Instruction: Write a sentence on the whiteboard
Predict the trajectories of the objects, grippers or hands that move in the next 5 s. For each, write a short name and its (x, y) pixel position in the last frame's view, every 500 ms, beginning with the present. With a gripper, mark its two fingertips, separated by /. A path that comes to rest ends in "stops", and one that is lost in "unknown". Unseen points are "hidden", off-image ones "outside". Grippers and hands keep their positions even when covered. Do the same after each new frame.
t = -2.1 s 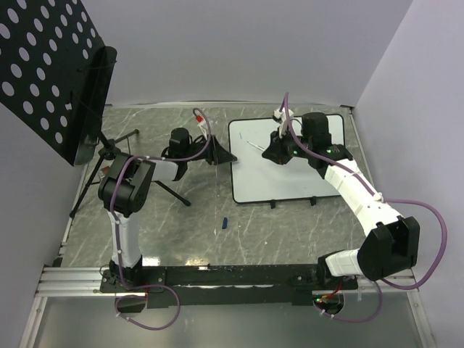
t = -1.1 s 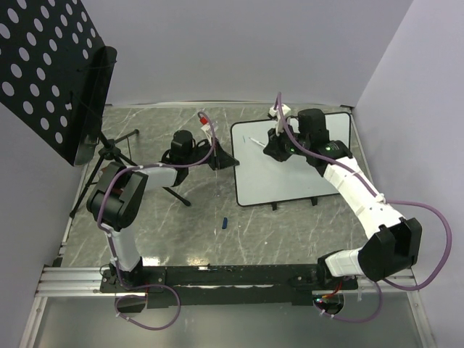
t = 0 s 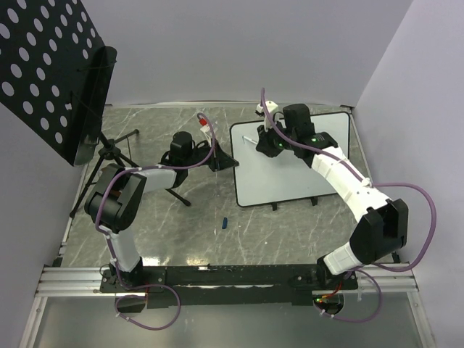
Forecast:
white marker pen: (260, 145) (260, 146) (260, 152) (261, 158) (263, 154) (266, 151) (269, 154) (269, 157) (268, 157) (266, 154) (266, 152)
robot's right gripper: (257, 148)/(258, 147) (257, 148)/(258, 147) (258, 157)/(259, 156) (260, 163)/(262, 162) (262, 156)/(263, 155) (264, 154)/(266, 153) (268, 155)/(269, 154) (267, 160)/(268, 159) (265, 161)/(266, 160) (263, 156)/(264, 155) (264, 154)/(266, 153)

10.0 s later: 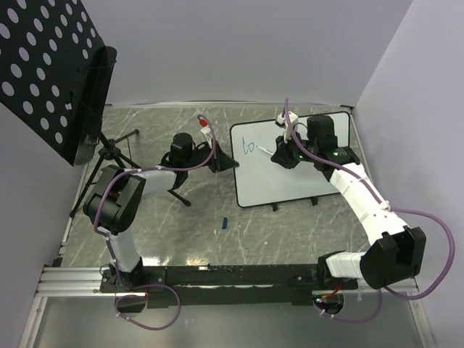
robot's right gripper: (272, 158)/(273, 157) (272, 158)/(274, 156) (273, 155)/(274, 154) (270, 156)/(272, 155) (269, 156)/(271, 155) (270, 155)/(271, 153) (270, 161)/(272, 160) (272, 160)/(274, 158) (276, 149)/(277, 148) (275, 157)/(276, 156) (275, 158)/(277, 157)

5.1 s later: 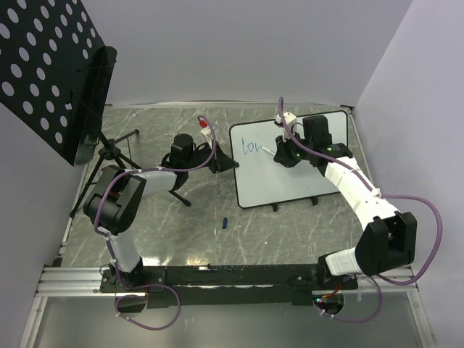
white marker pen: (277, 155) (279, 155) (280, 150) (279, 151) (277, 154) (277, 156) (279, 158) (284, 155) (288, 152) (291, 152) (292, 153)
robot's right gripper: (275, 158)/(277, 157) (277, 157)/(279, 156) (279, 152)/(280, 151) (276, 153)/(278, 152) (274, 157)/(276, 155) (275, 160)/(276, 159) (277, 161)/(279, 160) (281, 158)/(283, 156) (286, 156)/(288, 155) stops

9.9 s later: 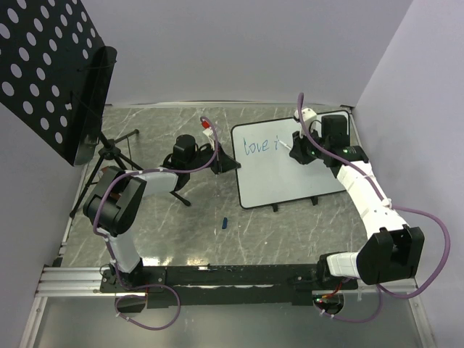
white marker pen: (293, 151) (296, 148) (296, 148) (294, 149) (294, 152) (294, 156) (294, 159) (296, 157) (302, 153) stops
robot's right gripper: (291, 153)/(292, 152) (293, 150)/(295, 149) (294, 151)/(296, 150) (292, 152)/(294, 151) (291, 155)/(293, 154) (293, 159)/(295, 158) (294, 164)/(296, 163) (290, 161)/(292, 160) (300, 155)/(302, 154) stops

